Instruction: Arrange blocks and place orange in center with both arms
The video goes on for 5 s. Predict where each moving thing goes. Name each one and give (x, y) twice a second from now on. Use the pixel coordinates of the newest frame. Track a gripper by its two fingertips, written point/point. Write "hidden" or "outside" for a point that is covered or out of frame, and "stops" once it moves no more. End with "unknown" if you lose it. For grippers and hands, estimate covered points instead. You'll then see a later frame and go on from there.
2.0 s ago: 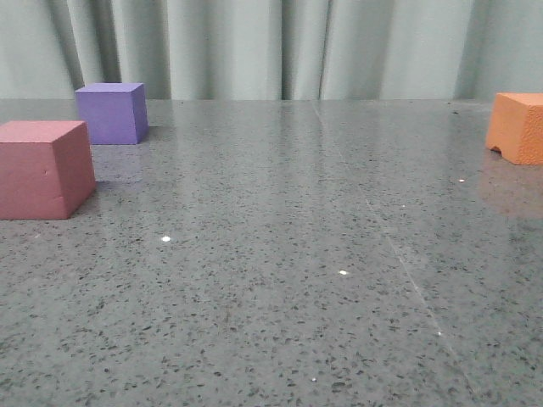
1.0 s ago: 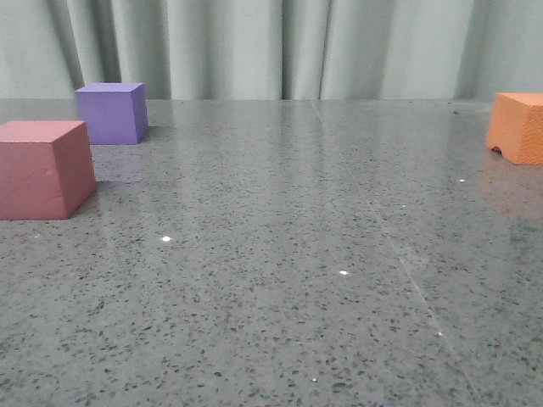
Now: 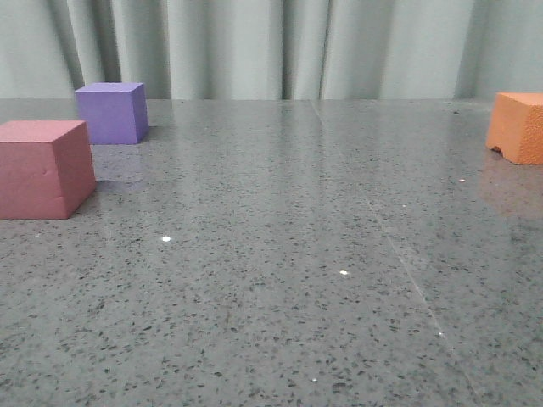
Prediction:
orange foam block: (535, 128) (535, 128) (535, 128) (535, 128) (535, 128) (535, 128) (534, 125) (468, 108) (358, 83) (286, 92) (245, 125)
right gripper: outside outside outside outside (499, 86)/(541, 92) (492, 109)/(541, 114) (491, 131)/(541, 134) (433, 113)/(485, 114) (320, 86)/(385, 83) (248, 93)/(319, 91) (206, 126)/(278, 127)

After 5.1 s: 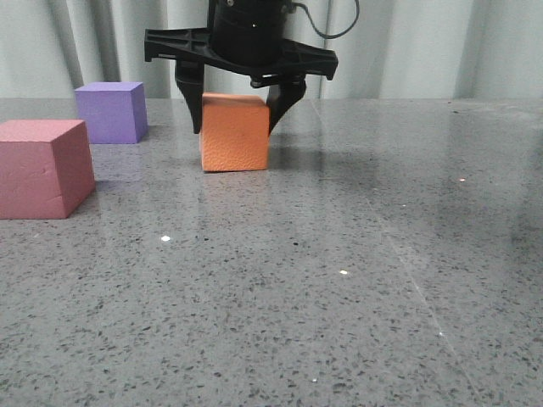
right gripper: (197, 133)/(268, 136) (181, 106)/(270, 115) outside outside outside outside outside outside outside outside outside

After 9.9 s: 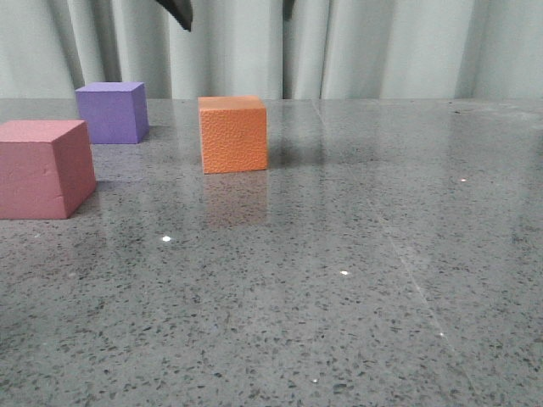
orange foam block: (232, 135) (232, 135) (232, 135) (216, 104) (189, 52) (162, 1) (79, 31) (66, 85) (79, 104) (86, 127) (87, 132)
left gripper: (189, 31)/(287, 20) (186, 73)/(280, 68) (186, 105)/(277, 102) outside outside outside outside (31, 77)/(105, 82) (44, 96)/(116, 101) (54, 118)/(123, 125) (56, 123)/(124, 131)

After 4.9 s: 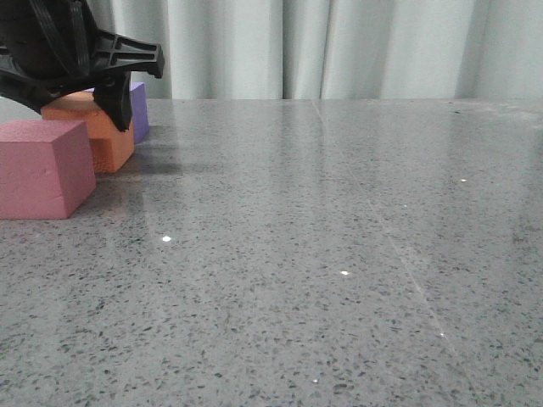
left gripper: (56, 123)/(124, 131) (56, 124)/(127, 131) (41, 105)/(137, 109) outside outside outside outside outside outside outside outside

